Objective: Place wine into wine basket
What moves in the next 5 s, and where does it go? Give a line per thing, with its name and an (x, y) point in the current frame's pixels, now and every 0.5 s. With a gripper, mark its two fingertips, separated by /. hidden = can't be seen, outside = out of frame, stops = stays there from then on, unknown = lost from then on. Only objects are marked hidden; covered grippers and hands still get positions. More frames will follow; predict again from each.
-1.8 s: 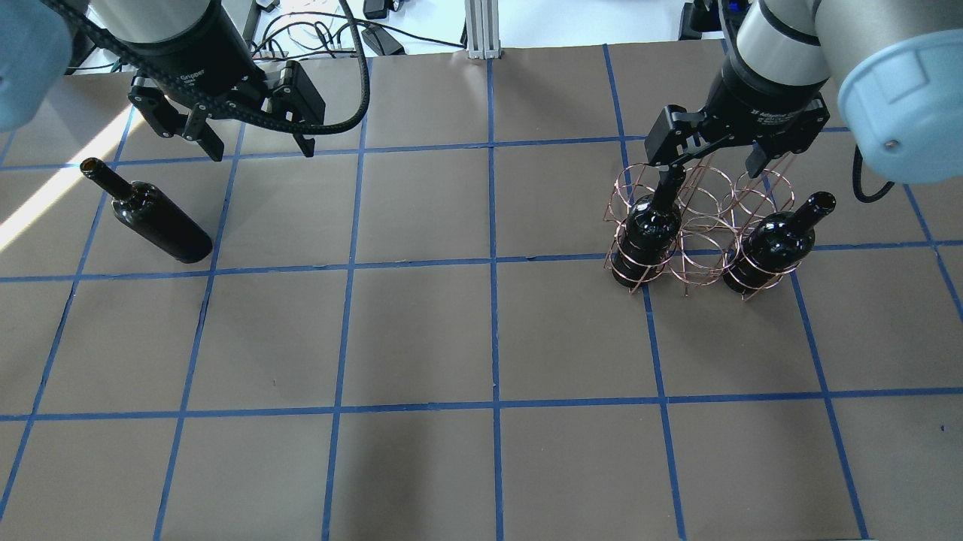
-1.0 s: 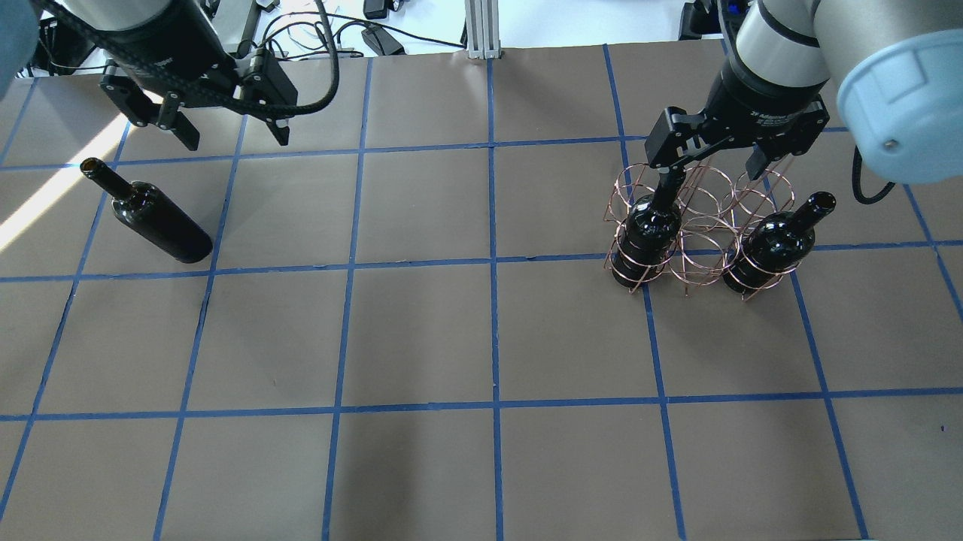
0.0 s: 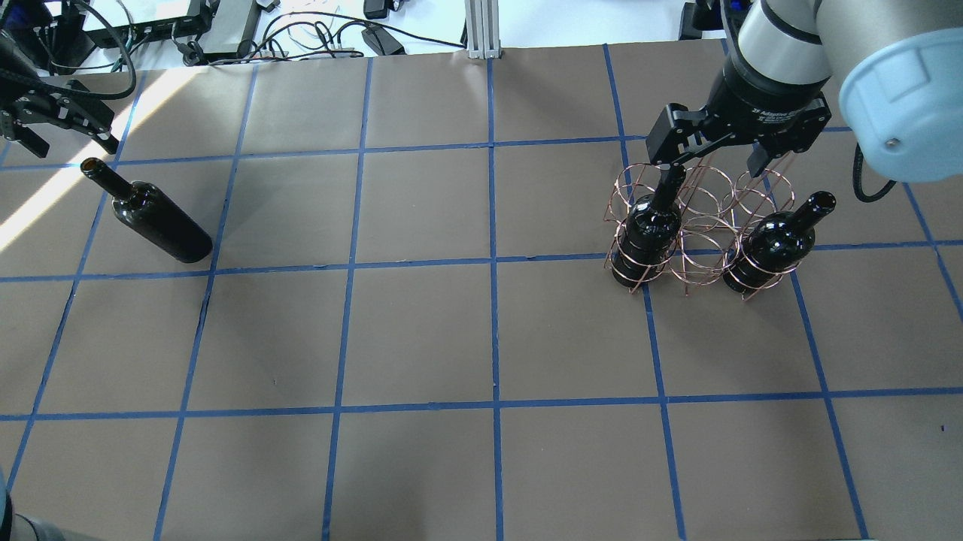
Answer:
dark wine bottle: (155, 216) (155, 216) (155, 216) (151, 212) (157, 201) (247, 231) (345, 266) (435, 330) (457, 344) (465, 350) (466, 344)
robot's left gripper: (44, 148)/(110, 145) (71, 147)/(129, 142) (84, 173)/(138, 168) (104, 179)/(128, 176) (103, 164)/(126, 162) (186, 187)/(211, 182) (316, 238)/(341, 230) (416, 307)/(441, 297) (442, 321)/(467, 312) (447, 323)/(472, 313) (449, 317)/(474, 308)

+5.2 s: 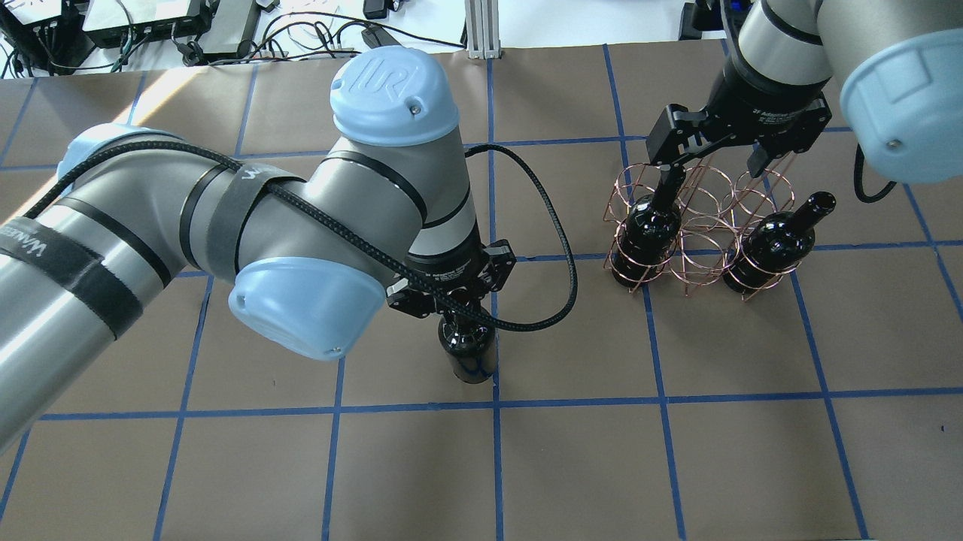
dark wine bottle: (466, 341) (465, 345) (465, 346) (465, 346) (465, 346) (465, 346) (465, 346) (463, 343) (458, 337) (453, 331) (480, 304)
robot's left gripper: (449, 315)/(474, 306) (440, 317)/(482, 301) (402, 255)/(471, 226) (301, 150)/(380, 137) (221, 102)/(301, 96) (194, 104)/(276, 97) (183, 108)/(268, 101) (174, 114)/(260, 108) (174, 124)/(260, 118) (195, 137)/(277, 136) (195, 131)/(276, 134)
robot's right gripper: (668, 177)/(749, 171) (668, 176)/(748, 170) (654, 176)/(737, 172) (543, 217)/(628, 222) (456, 270)/(538, 280) (417, 294)/(492, 303) (425, 311)/(498, 318) (427, 314)/(495, 322) (441, 323)/(478, 328) (436, 325)/(461, 329) (457, 284)/(483, 287)

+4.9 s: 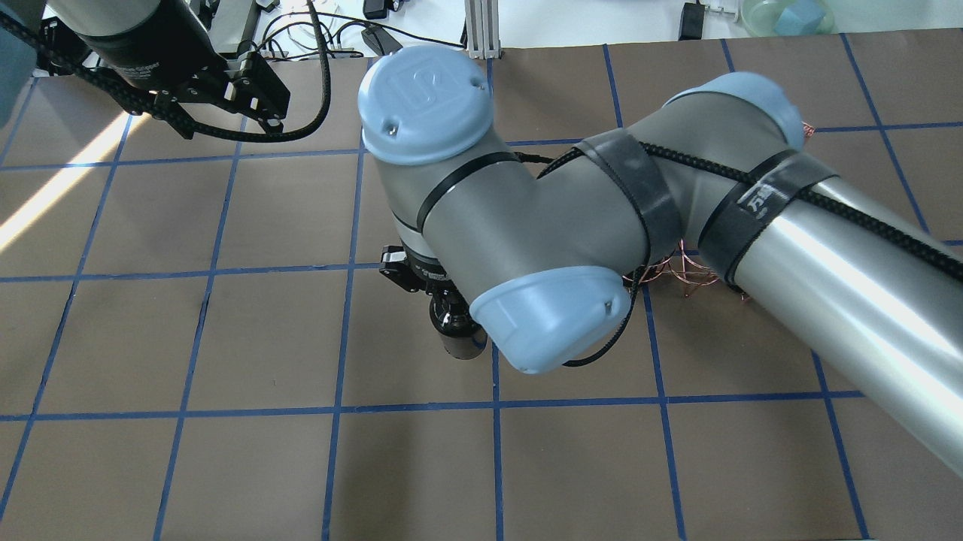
dark wine bottle: (457, 314) (565, 267) (673, 226) (750, 195) (746, 196) (740, 206) (730, 220) (719, 231) (714, 238) stops
robot's right gripper: (445, 297)/(470, 300) (563, 233)/(592, 235) (734, 176)/(765, 178) (778, 147)/(809, 149) (770, 150)/(799, 152) (763, 156)/(792, 158) (752, 178)/(779, 180) (737, 191)/(762, 193) (733, 199)/(758, 201) (726, 177)/(776, 180) (720, 134)/(803, 140)

